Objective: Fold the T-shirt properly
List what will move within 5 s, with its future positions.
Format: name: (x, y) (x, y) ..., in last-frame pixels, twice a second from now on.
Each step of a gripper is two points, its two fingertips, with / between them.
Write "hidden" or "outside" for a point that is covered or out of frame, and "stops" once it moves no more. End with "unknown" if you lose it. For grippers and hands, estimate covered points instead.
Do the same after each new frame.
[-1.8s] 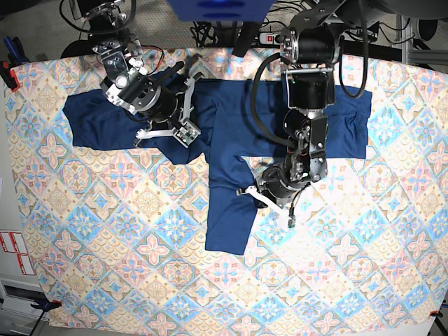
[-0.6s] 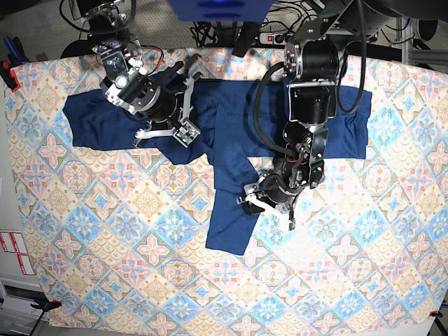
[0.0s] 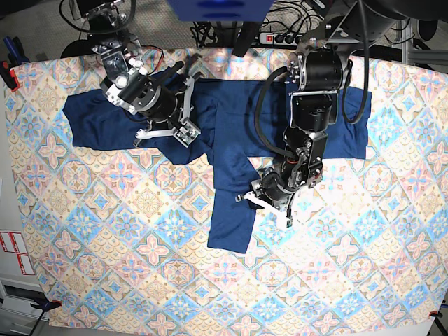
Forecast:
navy blue T-shirt: (220, 128) (221, 125) (219, 121) (218, 118) stops
robot's left gripper: (241, 197)/(241, 197) (260, 201)/(260, 201) (281, 172)/(281, 172) (333, 134)/(332, 134) (330, 112)/(329, 112) (365, 107)/(347, 114) (381, 111)/(363, 117) (381, 116)/(364, 121) (382, 115)/(365, 120) (381, 112)/(364, 117) (375, 110)/(359, 115)
robot's right gripper: (188, 123)/(188, 123) (188, 124)/(188, 125) (188, 125)/(188, 125) (189, 123)/(189, 123) (190, 123)/(189, 123) (190, 123)/(189, 123) (187, 132)/(187, 133) (186, 133)/(186, 133) (181, 135)/(180, 136) (171, 138)/(171, 138) (174, 128)/(174, 128)

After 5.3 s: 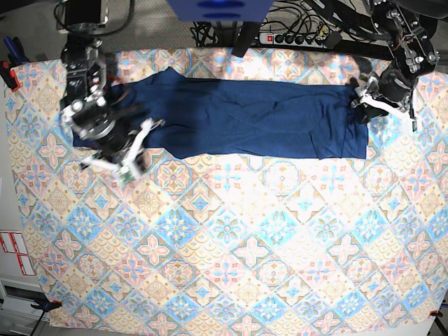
robot's left gripper: (371, 109)/(355, 115) (368, 113)/(351, 119) (369, 113)/(353, 118) (368, 115)/(352, 121) (374, 115)/(358, 121) (383, 115)/(366, 120) (386, 114)/(368, 119) (388, 114)/(370, 119) (390, 123)/(372, 127) (382, 114)/(365, 118) (375, 110)/(360, 116)
robot's right gripper: (142, 162)/(141, 162) (148, 155)/(148, 155) (142, 160)/(142, 160) (137, 162)/(136, 163) (142, 157)/(142, 157) (143, 153)/(143, 153) (138, 151)/(138, 151) (136, 151)/(136, 151) (136, 151)/(136, 151) (144, 145)/(144, 145) (153, 144)/(153, 144)

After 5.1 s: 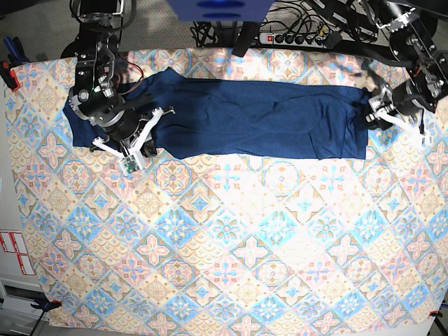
navy blue T-shirt: (217, 118) (217, 118) (217, 118) (217, 118) (217, 118) (217, 118) (216, 118) (212, 119) (203, 118) (194, 118) (184, 117)
robot's left gripper: (376, 114)/(361, 120) (384, 126)/(369, 132) (376, 120)/(360, 124) (355, 121)/(338, 125) (341, 119)/(326, 124) (327, 119)/(325, 119) (350, 132)/(348, 132) (336, 133)/(334, 133) (313, 128)/(311, 128) (276, 131)/(274, 130) (242, 129)/(240, 128)
robot's right gripper: (153, 144)/(152, 144) (153, 145)/(153, 145) (152, 145)/(152, 145) (152, 145)/(152, 145) (152, 145)/(152, 146) (152, 146)/(152, 146) (152, 146)/(152, 146) (152, 146)/(152, 146) (151, 146)/(151, 146) (129, 149)/(128, 149) (103, 151)/(103, 152)

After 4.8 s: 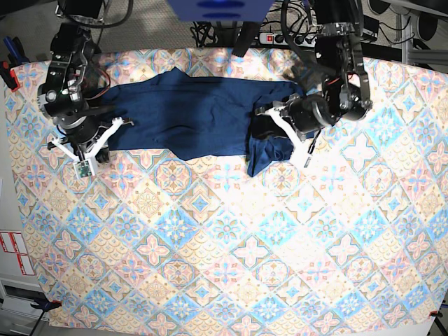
robot's left gripper: (254, 129)/(251, 128) (221, 125)/(215, 123) (303, 129)/(285, 124) (312, 112)/(297, 112) (279, 115)/(278, 115) (264, 116)/(264, 116) (220, 99)/(219, 98) (245, 95)/(235, 82) (290, 122)/(277, 115) (298, 122)/(285, 116) (297, 122)/(284, 115)
robot's right gripper: (107, 151)/(107, 151) (103, 151)/(103, 151) (103, 152)/(103, 152) (104, 150)/(104, 150) (104, 150)/(103, 150) (103, 151)/(103, 151) (103, 152)/(103, 152) (103, 152)/(103, 152) (93, 138)/(81, 140) (89, 117)/(77, 115) (88, 127)/(77, 125)

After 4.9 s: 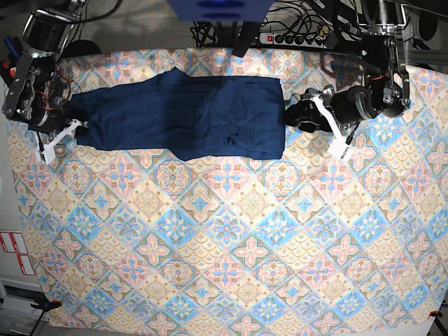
robot's left gripper: (297, 122)/(284, 115) (297, 122)/(284, 115) (297, 122)/(284, 116) (297, 118)/(285, 113) (298, 119)/(285, 113) (298, 123)/(285, 117) (297, 122)/(285, 116) (297, 127)/(284, 121) (298, 127)/(285, 121) (292, 128)/(285, 125) (292, 129)/(286, 126)
robot's right gripper: (88, 124)/(77, 122) (89, 125)/(74, 122) (95, 122)/(78, 120) (105, 118)/(89, 115) (92, 122)/(75, 120) (102, 117)/(82, 115) (101, 117)/(80, 115) (95, 116)/(74, 115) (85, 115)/(64, 113) (91, 112)/(69, 112) (112, 114)/(93, 112)

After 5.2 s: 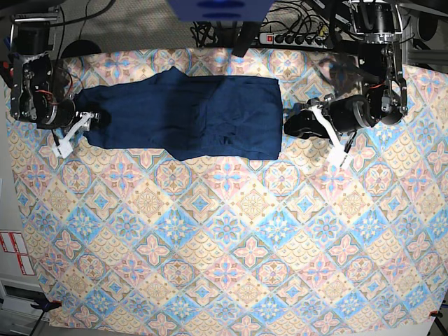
navy blue T-shirt: (184, 116) (194, 117) (208, 118) (223, 117) (230, 116) (232, 115) (232, 114) (234, 114) (238, 112) stops
robot's left gripper: (292, 128)/(286, 126) (292, 128)/(286, 125) (292, 128)/(286, 125) (306, 131)/(300, 129) (308, 125)/(302, 123) (306, 124)/(300, 122) (306, 124)/(299, 122) (305, 122)/(298, 120) (305, 121)/(299, 119) (305, 121)/(299, 119) (329, 112)/(323, 112)
robot's right gripper: (111, 109)/(99, 108) (123, 119)/(122, 118) (150, 145)/(149, 145) (213, 113)/(211, 113) (234, 116)/(233, 118) (248, 111)/(246, 117) (247, 137)/(240, 149) (222, 105)/(220, 109) (242, 100)/(241, 105) (234, 127)/(230, 135) (227, 124)/(223, 133)

